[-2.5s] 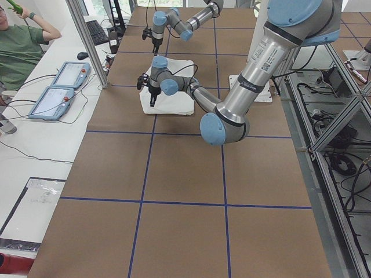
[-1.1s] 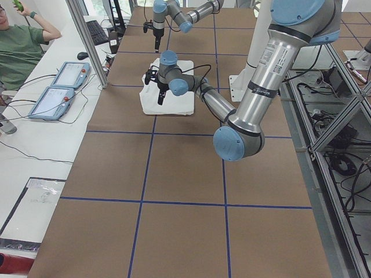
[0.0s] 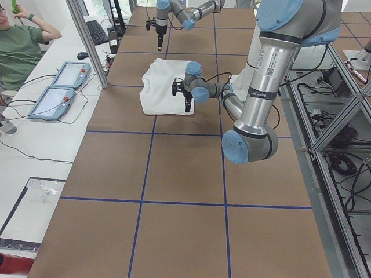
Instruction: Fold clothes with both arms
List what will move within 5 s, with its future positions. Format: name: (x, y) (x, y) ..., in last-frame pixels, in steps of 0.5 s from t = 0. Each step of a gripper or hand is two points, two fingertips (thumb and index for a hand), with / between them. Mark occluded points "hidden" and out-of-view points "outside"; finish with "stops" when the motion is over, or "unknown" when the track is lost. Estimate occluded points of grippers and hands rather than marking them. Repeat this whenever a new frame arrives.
white cloth garment: (167, 88) (167, 88) (167, 89) (166, 94) (166, 100) (165, 105) (161, 108) (157, 110) (154, 112) stops
robot's left gripper: (187, 112)/(187, 100) (189, 114)/(190, 103) (189, 112)/(189, 105) (189, 109)/(190, 109) (177, 122)/(177, 121) (142, 133)/(142, 133) (123, 130)/(123, 129) (124, 131)/(131, 122) stops
robot's right gripper: (160, 51)/(161, 44) (160, 51)/(161, 44) (160, 51)/(161, 44) (160, 51)/(161, 44) (160, 51)/(161, 44) (160, 51)/(161, 45) (162, 57)/(163, 50) (163, 75)/(168, 68) (171, 85)/(177, 80) (174, 87)/(179, 82) (177, 85)/(177, 84)

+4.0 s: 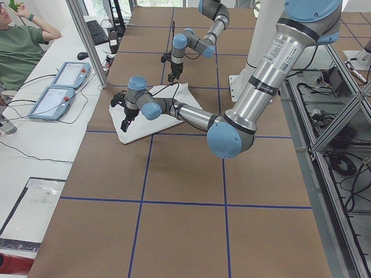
white cloth garment: (154, 112) (154, 112) (154, 112) (155, 112) (158, 110) (160, 109) (161, 109) (161, 109) (161, 109) (161, 109) (161, 106)
robot's right gripper: (171, 85)/(177, 79) (174, 87)/(179, 82) (176, 85)/(178, 84) (178, 83)/(178, 83) (181, 79)/(181, 79) (185, 79)/(186, 77) (187, 83)/(193, 77) (188, 85)/(194, 79) (187, 86)/(192, 81) (187, 86)/(190, 84) (185, 82)/(185, 81)

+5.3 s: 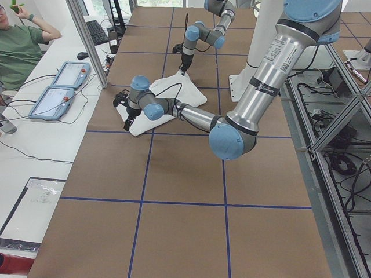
white cloth garment: (162, 103) (173, 95) (177, 93) stops
robot's left gripper: (128, 130)/(134, 119) (131, 128)/(138, 117) (135, 124)/(141, 113) (151, 115)/(155, 102) (183, 107)/(184, 94) (206, 104)/(204, 91) (214, 108)/(211, 96) (217, 107)/(213, 96) (218, 106)/(216, 97) (217, 102)/(217, 101) (217, 101)/(217, 101)
robot's right gripper: (183, 75)/(183, 75) (195, 68)/(195, 67) (209, 74)/(210, 73) (206, 74)/(208, 70) (202, 73)/(206, 68) (203, 72)/(206, 68) (203, 71)/(206, 67) (203, 71)/(206, 67) (203, 71)/(206, 68) (202, 72)/(207, 68) (207, 75)/(213, 70)

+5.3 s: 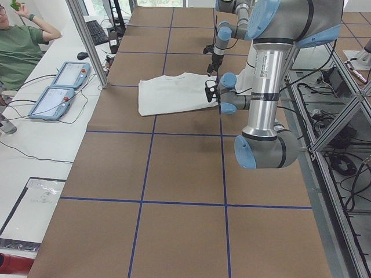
white cloth garment: (177, 94) (177, 94) (177, 94) (177, 94) (177, 94) (177, 94) (177, 94) (178, 94) (182, 93) (185, 91) (185, 92)
robot's left gripper: (217, 101)/(217, 100) (217, 101)/(217, 100) (217, 101)/(217, 100) (217, 101)/(217, 100) (217, 101)/(217, 100) (217, 101)/(217, 100) (217, 101)/(217, 100) (217, 100)/(217, 100) (218, 98)/(218, 98) (222, 88)/(222, 88) (222, 77)/(222, 77)
robot's right gripper: (209, 77)/(215, 72) (211, 78)/(217, 73) (212, 78)/(216, 74) (212, 78)/(216, 75) (212, 79)/(215, 75) (211, 78)/(215, 76) (211, 79)/(215, 76) (213, 78)/(213, 78) (212, 75)/(212, 75) (215, 63)/(215, 62) (213, 56)/(213, 56)

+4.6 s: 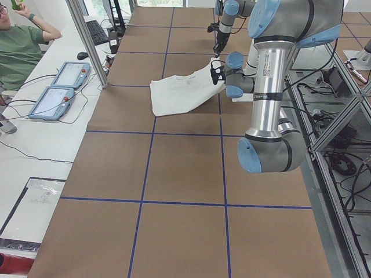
white cloth garment: (186, 91) (185, 92) (181, 94) (175, 98) (171, 100) stops
robot's left gripper: (225, 83)/(225, 83) (215, 76)/(215, 75) (184, 81)/(184, 81) (160, 100)/(160, 100) (151, 109)/(152, 106) (150, 110)/(154, 99) (147, 114)/(154, 103) (147, 114)/(154, 103) (147, 114)/(154, 102) (148, 110)/(154, 99) (143, 116)/(152, 105)
robot's right gripper: (216, 58)/(216, 58) (207, 56)/(207, 56) (185, 60)/(185, 60) (167, 70)/(167, 70) (161, 75)/(162, 75) (160, 79)/(164, 74) (164, 89)/(170, 81) (160, 90)/(165, 81) (146, 78)/(151, 69) (140, 66)/(145, 58) (143, 38)/(144, 31)

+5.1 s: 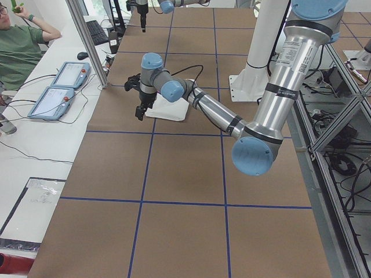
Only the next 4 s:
green-handled tool: (16, 8) (16, 8) (17, 7) (17, 6) (18, 5) (17, 7) (18, 13) (20, 23) (21, 26)
human hand on the right: (16, 13)/(17, 7) (15, 12)/(17, 6) (15, 11)/(17, 5) (15, 10)/(18, 4) (15, 8)/(18, 3) (15, 10)/(16, 4) (15, 16)/(14, 12) (14, 23)/(13, 24) (13, 24)/(12, 27)
human hand on the left: outside outside outside outside (11, 10)/(12, 1) (15, 11)/(18, 6) (22, 18)/(28, 17) (31, 31)/(36, 31) (31, 33)/(36, 33)
robot's left gripper: (142, 118)/(151, 107) (139, 160)/(152, 146) (156, 192)/(166, 173) (169, 207)/(176, 187) (172, 208)/(178, 187) (171, 206)/(178, 186) stops
robot's right gripper: (144, 35)/(144, 28) (161, 14)/(158, 8) (184, 6)/(182, 1) (190, 4)/outside stops

